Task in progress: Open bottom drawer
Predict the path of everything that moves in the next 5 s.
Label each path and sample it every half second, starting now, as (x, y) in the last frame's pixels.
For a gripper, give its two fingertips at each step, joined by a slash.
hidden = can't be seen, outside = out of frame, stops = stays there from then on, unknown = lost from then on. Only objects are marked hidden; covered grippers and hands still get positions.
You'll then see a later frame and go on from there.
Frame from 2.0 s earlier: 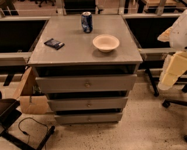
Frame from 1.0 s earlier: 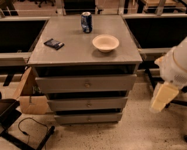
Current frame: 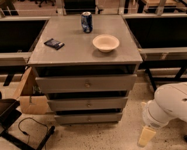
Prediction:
white gripper with yellow fingers: (142, 103)/(141, 145) (140, 105)/(139, 145) (134, 108)/(133, 144) (128, 111)/(128, 142) (126, 111)/(128, 141) (124, 111)/(126, 142) (117, 113)/(119, 141) (111, 114)/(112, 140) (107, 113)/(108, 137) (103, 111)/(105, 134) (102, 112)/(104, 131)

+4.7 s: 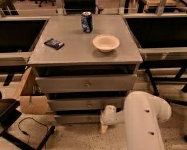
gray drawer with round knob: (89, 117) (89, 118) (89, 118) (89, 119) (89, 119) (89, 120) (89, 120) (89, 121) stops
white gripper with yellow fingers: (102, 111)/(103, 132) (103, 113)/(104, 130) (104, 115)/(104, 127) (104, 117)/(105, 124) (104, 118)/(105, 124) (105, 119)/(105, 125) (105, 119)/(106, 126) (105, 120)/(106, 126) (106, 121)/(106, 127) stops

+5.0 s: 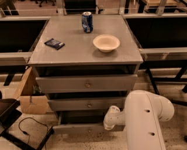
white gripper with yellow fingers: (106, 122)/(107, 129) (106, 123)/(107, 129) (107, 123)/(107, 129) (107, 123)/(107, 129) (107, 123)/(107, 129) (107, 118)/(108, 137) (107, 117)/(108, 141) (107, 119)/(108, 140) (107, 122)/(108, 137) (108, 126)/(109, 134) (109, 127)/(110, 134)

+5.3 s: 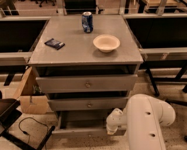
white gripper with yellow fingers: (109, 127)/(110, 134) (109, 128)/(110, 134) (109, 128)/(110, 135) (109, 129)/(111, 135) (110, 129)/(111, 136) (110, 130)/(111, 136) (110, 130)/(111, 136) (110, 130)/(111, 136) (110, 130)/(111, 136) (110, 128)/(110, 139) (109, 124)/(110, 144)

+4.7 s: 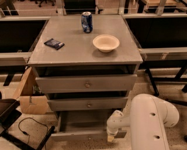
white gripper with yellow fingers: (110, 126)/(110, 141) (109, 123)/(110, 145) (109, 120)/(110, 147) (110, 120)/(110, 148) (111, 125)/(111, 149) (109, 124)/(110, 148) (110, 123)/(111, 146) (110, 121)/(112, 145) (110, 120)/(112, 144) (110, 123)/(112, 144) (111, 129)/(112, 146)

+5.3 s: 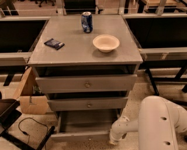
gray drawer with round knob: (89, 126) (89, 126) (89, 126) (89, 126) (89, 127) (89, 127) (89, 127) (89, 129) stops
white gripper with yellow fingers: (111, 131)/(111, 143) (111, 131)/(111, 142) (111, 132)/(111, 142) (111, 132)/(111, 141) (111, 132)/(111, 141) (111, 133)/(111, 140) (111, 133)/(111, 140) (111, 135)/(112, 141) (111, 136)/(112, 142) stops

